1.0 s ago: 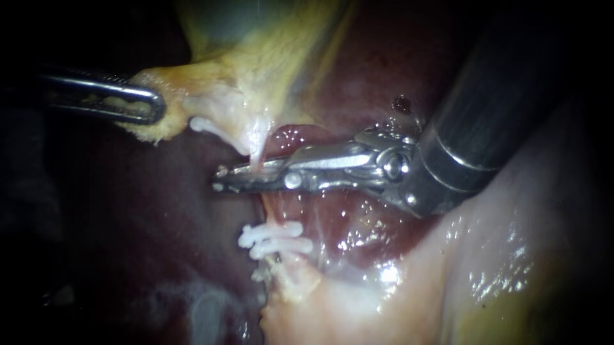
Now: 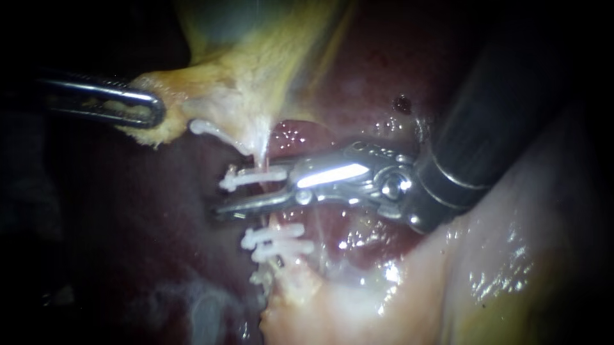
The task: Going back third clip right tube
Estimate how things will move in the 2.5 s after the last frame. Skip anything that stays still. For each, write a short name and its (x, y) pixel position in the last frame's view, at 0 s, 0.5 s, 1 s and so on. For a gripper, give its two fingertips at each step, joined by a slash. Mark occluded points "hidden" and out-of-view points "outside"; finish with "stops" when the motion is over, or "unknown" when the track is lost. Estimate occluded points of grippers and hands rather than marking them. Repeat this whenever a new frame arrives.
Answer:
yellow-green gallbladder: (248, 61) (249, 62) (249, 63) (249, 63) (253, 65) (264, 68)
thin pink tube: (270, 195) (284, 192) (285, 193) (285, 193) (287, 193) (300, 197)
white surgical clip: (253, 178) (270, 169) (271, 169) (271, 169) (273, 169) (287, 172)
white surgical clip: (221, 137) (227, 136) (228, 136) (228, 136) (231, 137) (248, 144)
white surgical clip: (272, 235) (285, 226) (285, 226) (285, 226) (287, 227) (297, 230)
white surgical clip: (283, 249) (292, 242) (293, 242) (293, 242) (295, 243) (303, 247)
left gripper: (162, 113)/(158, 105) (163, 114)/(159, 106) (163, 115)/(159, 107) (163, 115)/(159, 107) (168, 117)/(164, 109) (193, 128)/(189, 120)
right gripper: (227, 172)/(212, 214) (250, 153)/(235, 197) (297, 156)/(293, 214) (344, 168)/(345, 230) (364, 159)/(367, 221) (371, 158)/(374, 219)

